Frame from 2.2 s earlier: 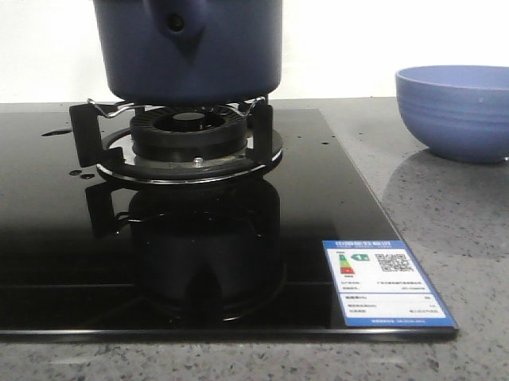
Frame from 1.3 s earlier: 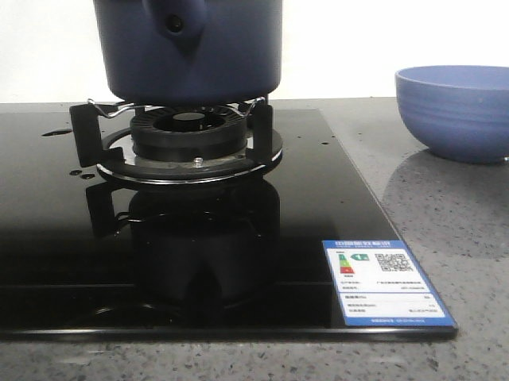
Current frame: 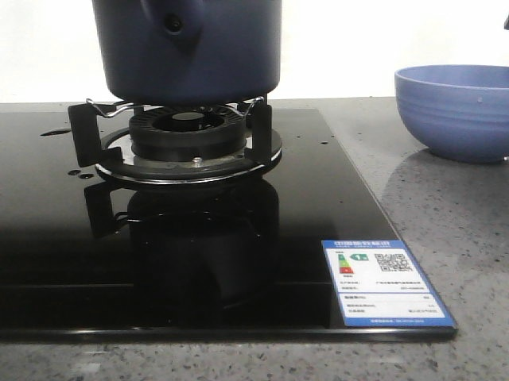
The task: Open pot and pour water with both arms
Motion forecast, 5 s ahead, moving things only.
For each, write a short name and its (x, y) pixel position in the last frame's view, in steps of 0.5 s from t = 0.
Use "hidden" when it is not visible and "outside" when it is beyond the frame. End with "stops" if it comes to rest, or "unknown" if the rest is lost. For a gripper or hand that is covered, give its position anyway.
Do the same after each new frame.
light blue bowl: (461, 113) (463, 87) (457, 50) hidden hidden hidden hidden hidden hidden hidden hidden

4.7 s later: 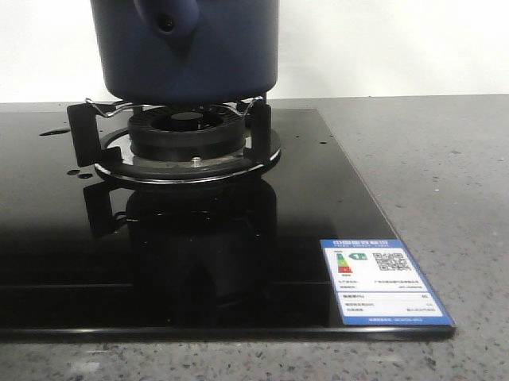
light blue bowl: hidden hidden hidden hidden hidden hidden hidden (463, 22) (459, 111) (464, 113) (463, 114)

